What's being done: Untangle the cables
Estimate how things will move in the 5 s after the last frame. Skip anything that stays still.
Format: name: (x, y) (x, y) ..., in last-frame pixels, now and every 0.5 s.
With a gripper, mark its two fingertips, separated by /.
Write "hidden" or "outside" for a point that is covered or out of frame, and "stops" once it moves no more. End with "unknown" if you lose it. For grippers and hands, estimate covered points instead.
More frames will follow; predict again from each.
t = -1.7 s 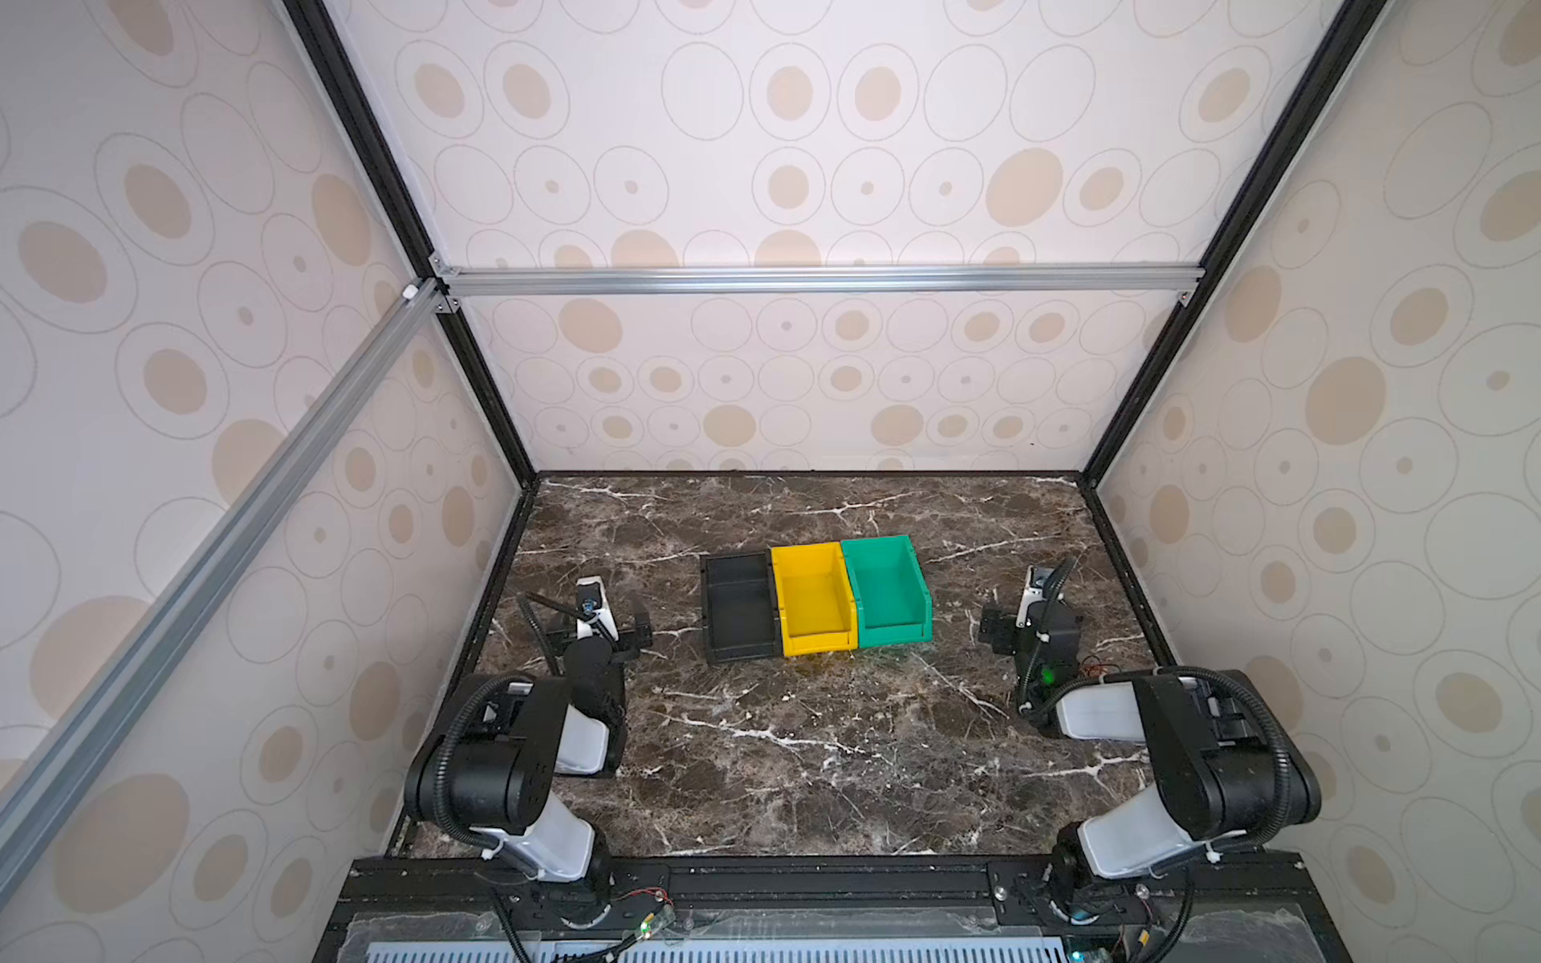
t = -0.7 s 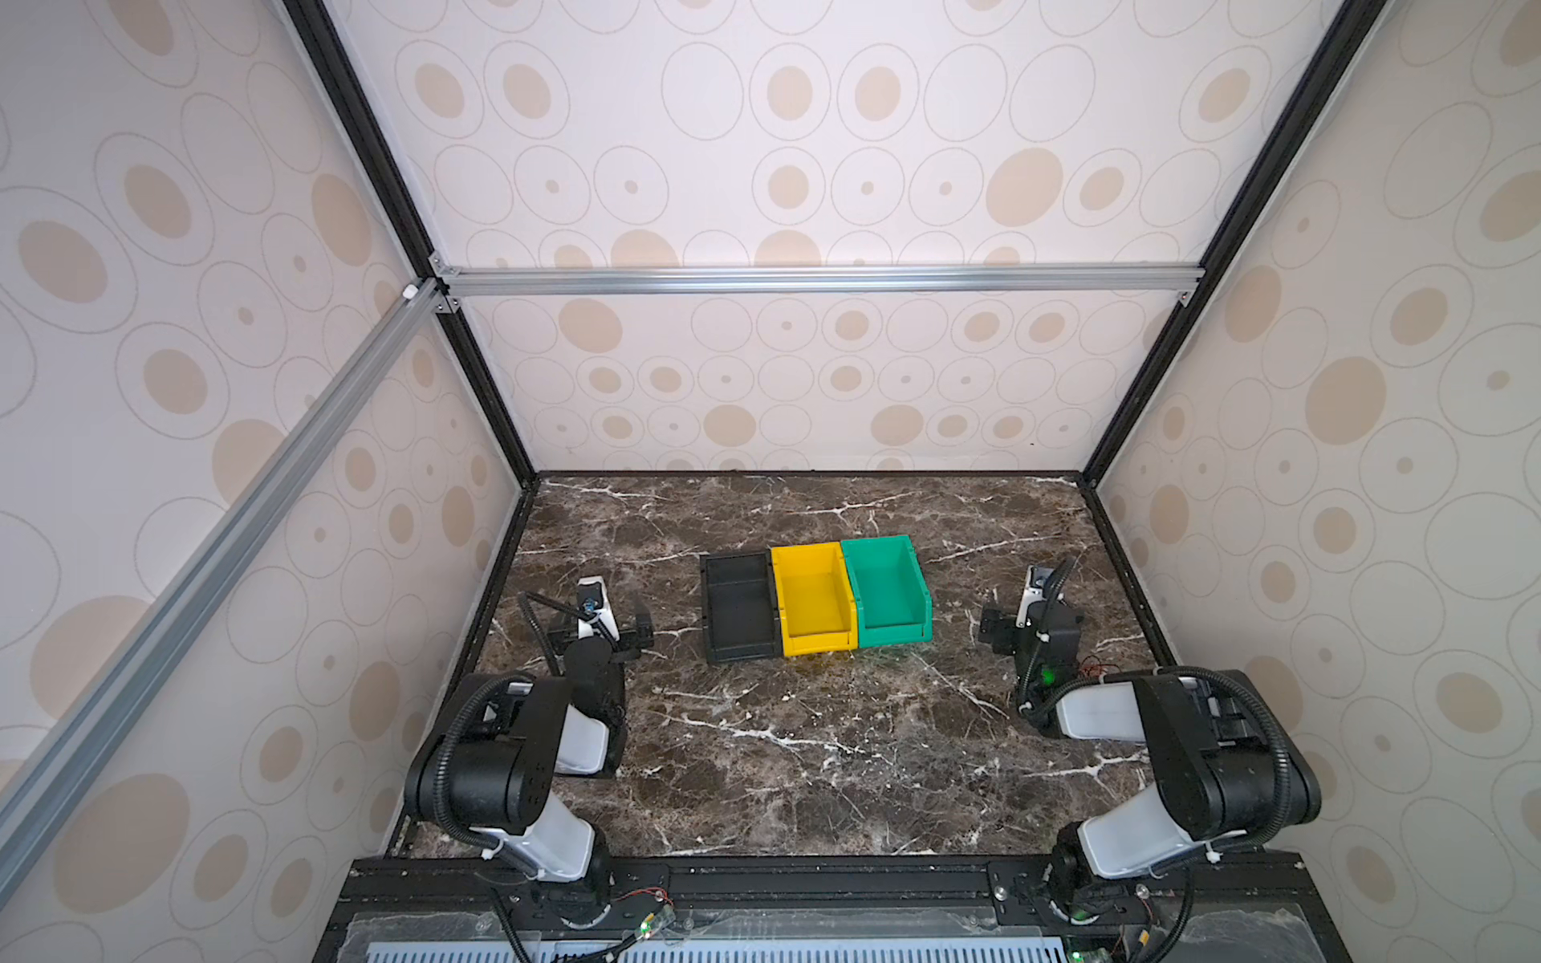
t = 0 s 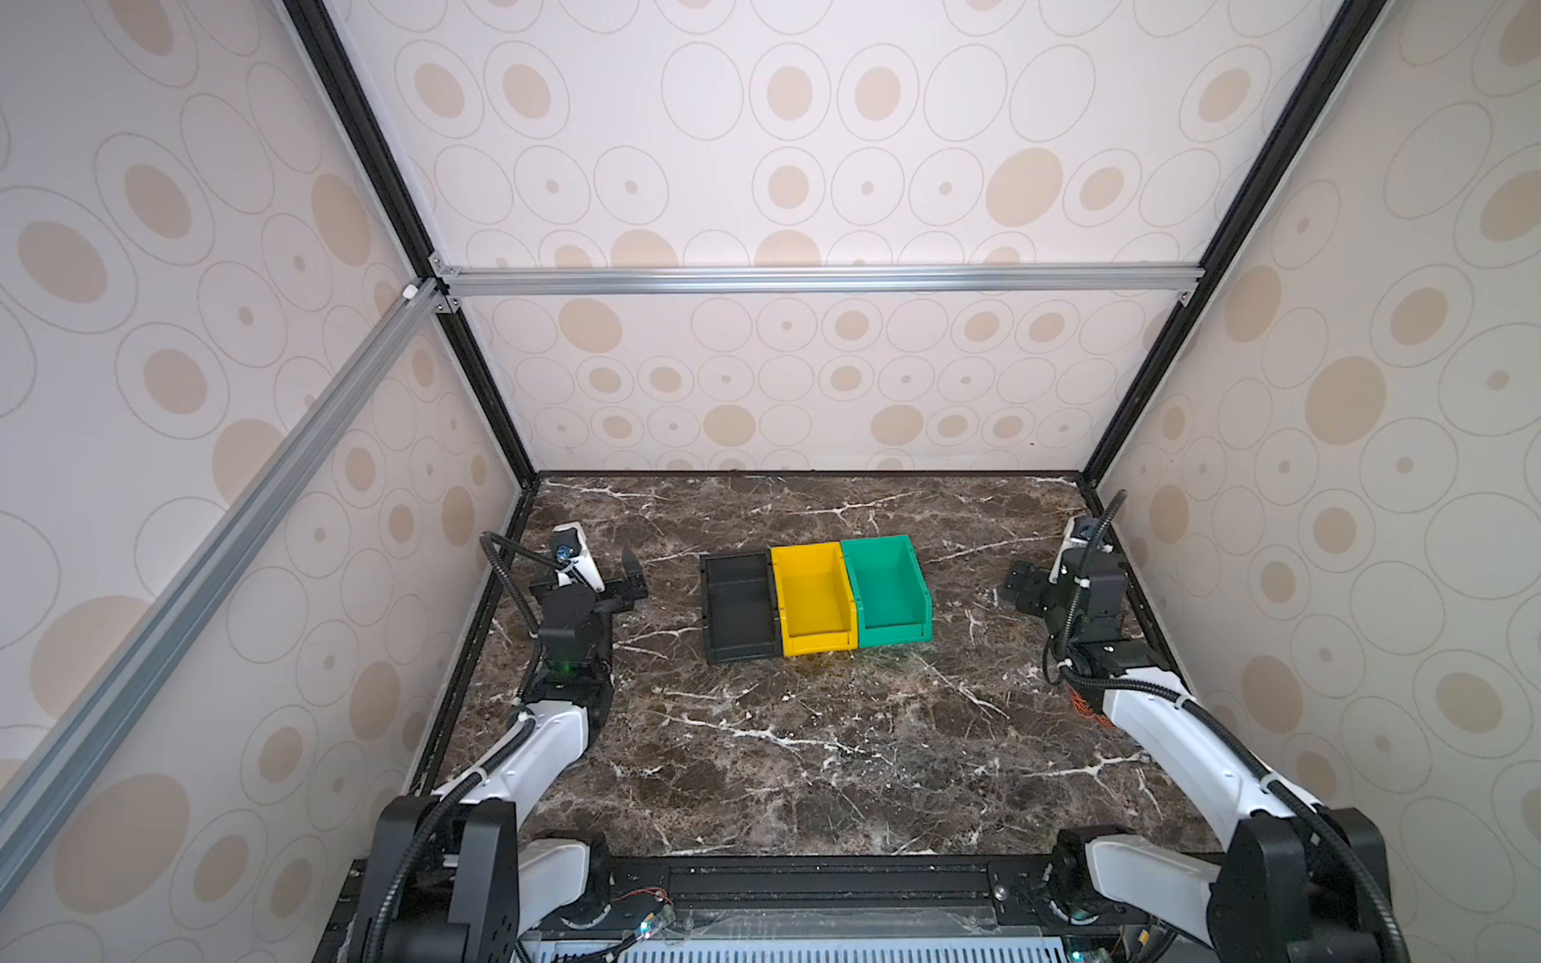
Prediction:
orange cable: (1098, 698) (1098, 698) (1098, 698) (1067, 678) (1028, 652) (897, 700) (862, 727) stops
black cable: hidden hidden (1100, 693) (1069, 674) (1030, 650) (899, 697) (864, 722) stops
red cable: (1095, 691) (1095, 691) (1095, 691) (1063, 672) (1023, 648) (892, 695) (857, 722) stops
robot's left gripper: (560, 555)/(625, 543) (617, 580)/(674, 571) (667, 600)/(720, 594) (672, 599)/(724, 591) (682, 601)/(733, 594) (719, 617)/(767, 618) (743, 638)/(790, 643) (792, 687)/(835, 701) (829, 702)/(858, 714) (846, 709)/(849, 710) (838, 701)/(840, 702)
robot's right gripper: (1022, 557)/(1084, 573) (1036, 620)/(1099, 651) (1062, 653)/(1120, 689) (1059, 680)/(1078, 696) (1000, 652)/(1008, 656) (871, 714)/(878, 713) (848, 705)/(875, 696) (877, 682)/(898, 679) (860, 683)/(871, 682) (874, 670)/(874, 670) (906, 639)/(906, 639)

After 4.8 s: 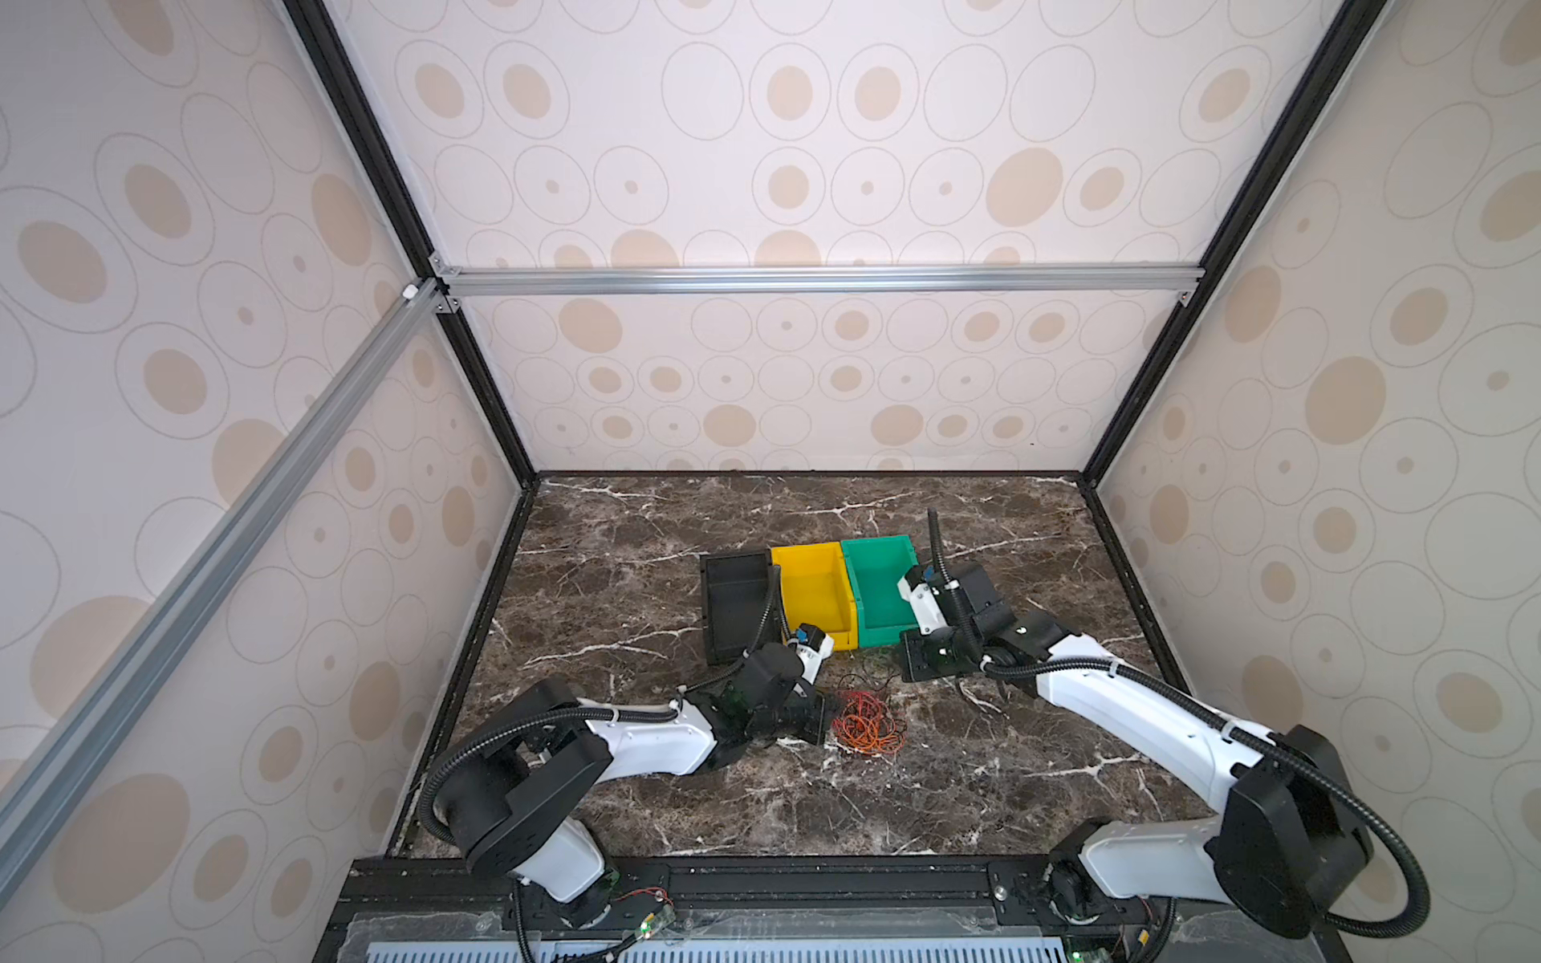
orange cable: (862, 727) (845, 719) (828, 712) (814, 705) (816, 703) (818, 702) (820, 701) (812, 703) (802, 701) (790, 703) (790, 691)
black cable: (872, 715) (867, 706) (863, 696) (859, 688) (857, 686) (857, 668) (857, 650) (858, 636) (862, 648) (848, 681) (843, 684)
red cable: (857, 722) (837, 715) (816, 708) (800, 703) (804, 701) (809, 698) (814, 695) (809, 693) (799, 689) stops
robot's left gripper: (843, 706)/(845, 707) (827, 694)/(829, 695) (784, 691)/(785, 692) (741, 690)/(743, 690) (755, 693)/(767, 694) (789, 695)/(821, 704) (802, 700)/(823, 705) (792, 694)/(795, 695) (780, 687)/(784, 687) (769, 696)/(772, 697) (770, 670)/(773, 671)
robot's right gripper: (890, 652)/(890, 652) (924, 627)/(925, 627) (955, 617)/(955, 617) (1018, 635)/(1019, 635) (955, 622)/(955, 622) (911, 596)/(911, 596) (904, 580)/(904, 580) (964, 536)/(964, 536) (1005, 570)/(1005, 570) (962, 672)/(964, 672) (926, 697)/(951, 701)

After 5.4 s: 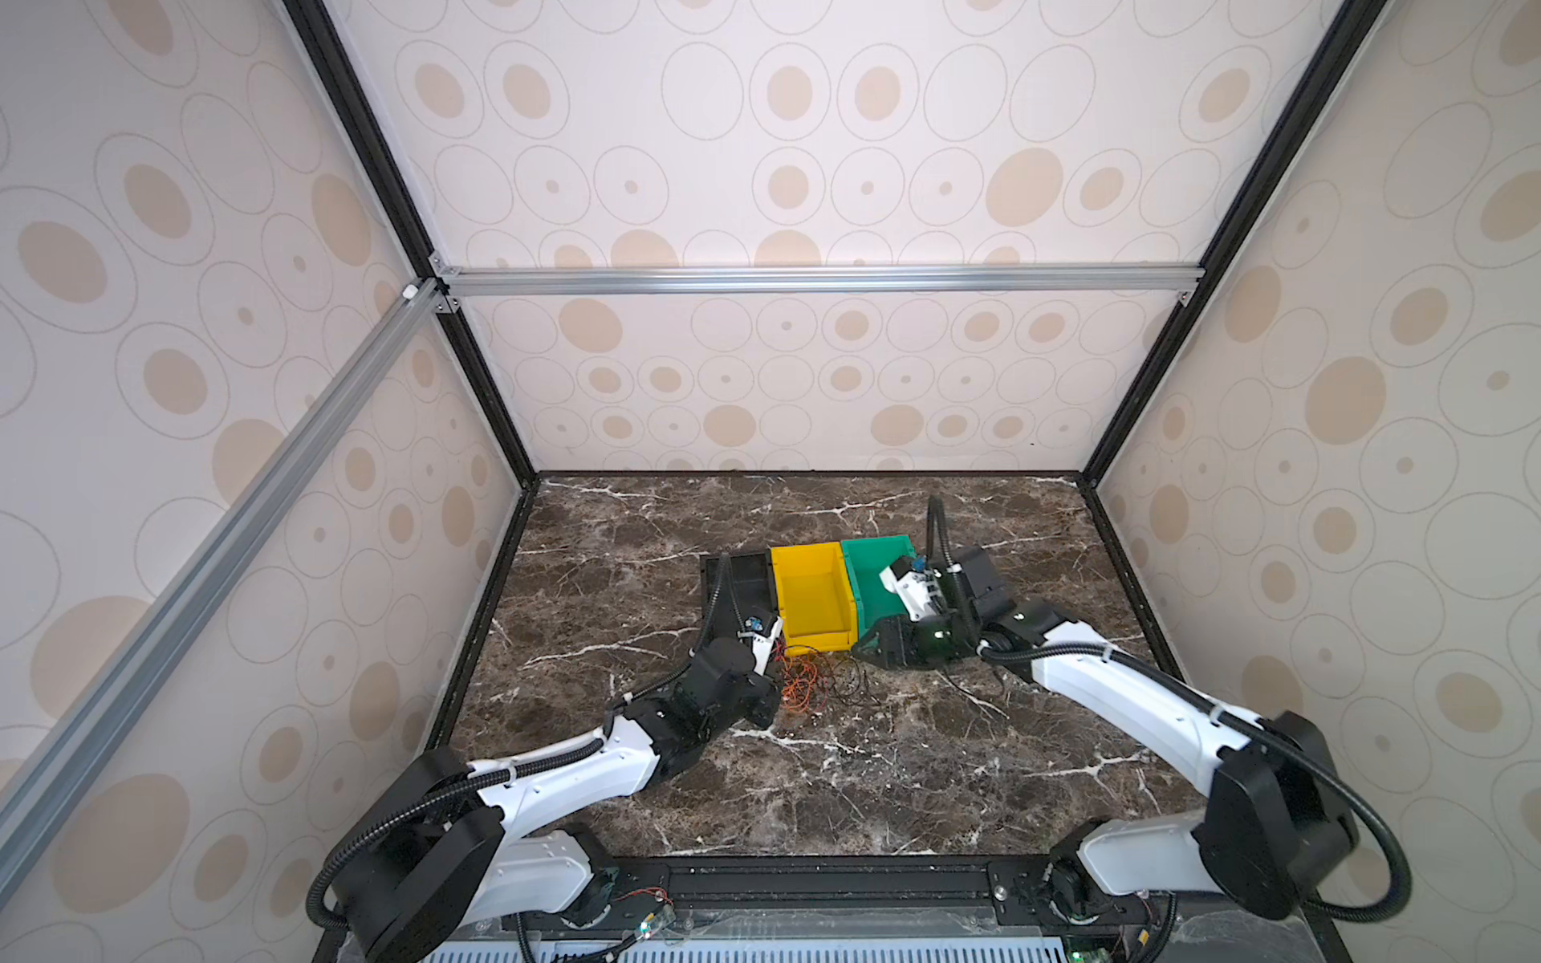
black cable: (833, 679) (831, 679) (831, 679) (831, 681) (827, 681) (824, 679) (819, 672) (819, 650) (873, 645) (902, 612) (900, 560)
robot's left gripper: (777, 666)/(780, 667) (784, 670)/(787, 672) (781, 676)/(784, 678) (781, 675)/(784, 677) (774, 673)/(787, 681) (755, 687)/(783, 701) (755, 698)/(776, 707) (757, 705)/(759, 705) (735, 708)/(737, 708) (732, 705)/(752, 709) (734, 698)/(761, 704)
robot's right gripper: (849, 648)/(869, 649) (797, 649)/(810, 648) (802, 647)/(817, 645) (797, 658)/(811, 653) (807, 659)/(807, 659) (810, 652)/(811, 652) (810, 629)/(810, 629) (842, 603)/(842, 603) (937, 577)/(937, 577) (943, 548)/(943, 548) (925, 479)/(925, 479)

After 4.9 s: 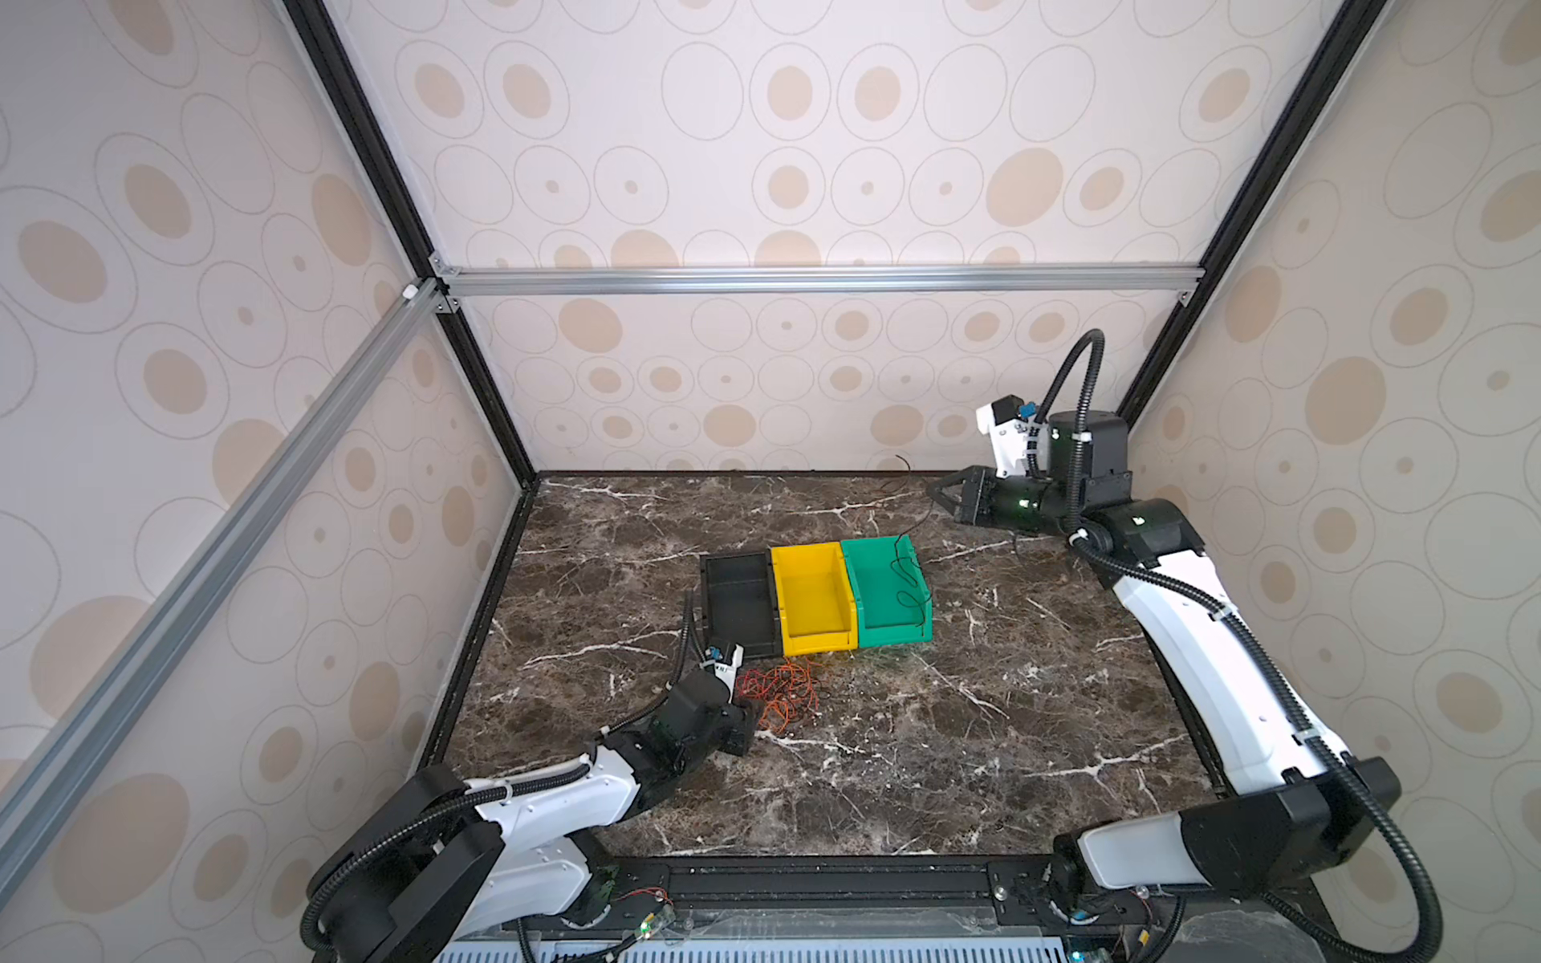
black cable: (903, 561) (881, 556) (886, 584) (887, 596) (886, 597) (886, 597) (886, 597) (886, 597) hidden hidden (886, 597)
robot's left gripper: (734, 697)/(761, 704) (734, 698)/(760, 704) (737, 696)/(763, 702) (739, 696)/(765, 703) (739, 696)/(767, 703) (744, 697)/(775, 706) (753, 681)/(790, 692) (752, 689)/(789, 698) (761, 696)/(767, 697) (745, 698)/(747, 698) (719, 700)/(721, 700)
robot's right gripper: (930, 485)/(930, 485) (909, 476)/(909, 476) (911, 540)/(911, 540) (890, 579)/(890, 579) (884, 567)/(909, 566) (881, 579)/(905, 580) (820, 659)/(841, 657) (807, 662)/(819, 660) (820, 636)/(820, 636) (868, 610)/(868, 610) (944, 611)/(945, 611)

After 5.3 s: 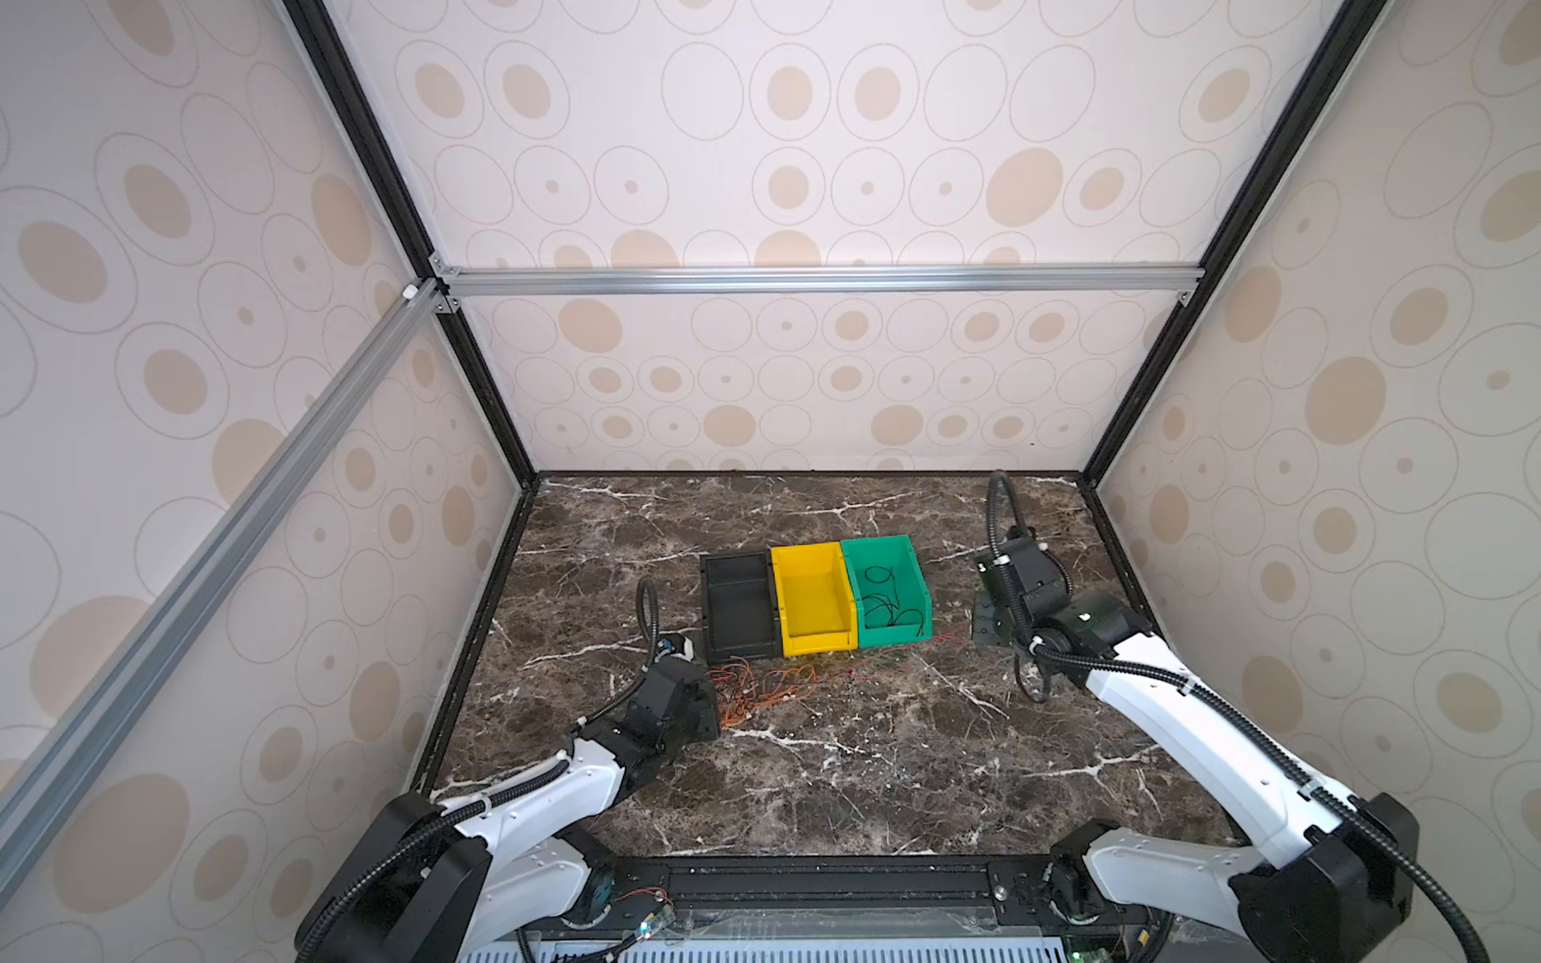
red cable: (819, 674) (938, 648) (1009, 625) (973, 607) (840, 579) (794, 571) (796, 580) (808, 589) stops
robot's left gripper: (705, 701)/(707, 700) (688, 708)/(690, 708) (671, 712)/(673, 712) (693, 709)/(695, 708) (711, 706)/(713, 706) (722, 705)/(724, 705) (728, 707)/(730, 707) (730, 709)/(732, 709) (733, 710)/(735, 710) (749, 711)/(751, 711) (760, 708)/(768, 708)
robot's right gripper: (1000, 608)/(1000, 608) (1050, 604)/(1050, 604) (1102, 608)/(1103, 608) (1021, 584)/(1021, 584) (883, 545)/(883, 545) (815, 532)/(815, 532) (827, 538)/(827, 538) (807, 574)/(811, 572) (799, 579)/(825, 570) (815, 581)/(840, 577) (803, 682)/(823, 680)

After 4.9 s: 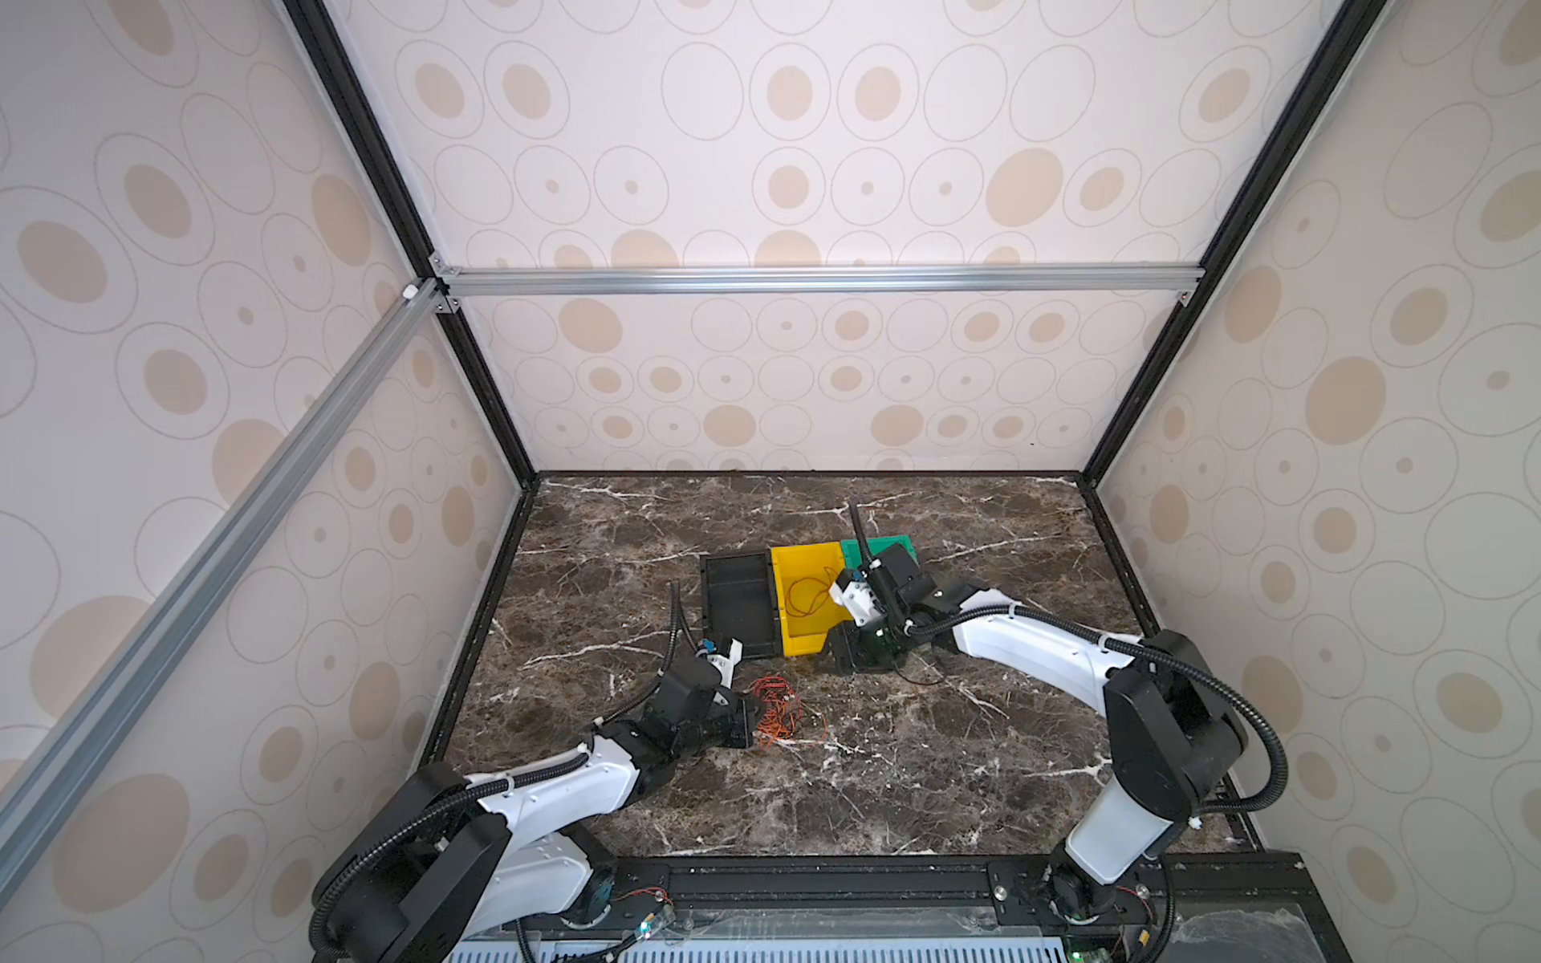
robot's left gripper: (764, 708)/(765, 708) (741, 707)/(772, 706) (763, 700)/(807, 707) (777, 706)/(809, 715) (778, 713)/(782, 714) (776, 702)/(778, 702) (776, 686)/(778, 686) (760, 694)/(766, 693) (729, 707)/(733, 706) (692, 717)/(702, 711) (684, 720)/(711, 705)
robot's right gripper: (811, 664)/(832, 663) (809, 690)/(828, 689) (823, 702)/(843, 699) (828, 698)/(848, 695) (829, 699)/(850, 696) (810, 706)/(830, 707) (801, 714)/(817, 717) (840, 698)/(840, 698) (919, 676)/(919, 676) (984, 665)/(984, 665) (984, 662)/(984, 662)

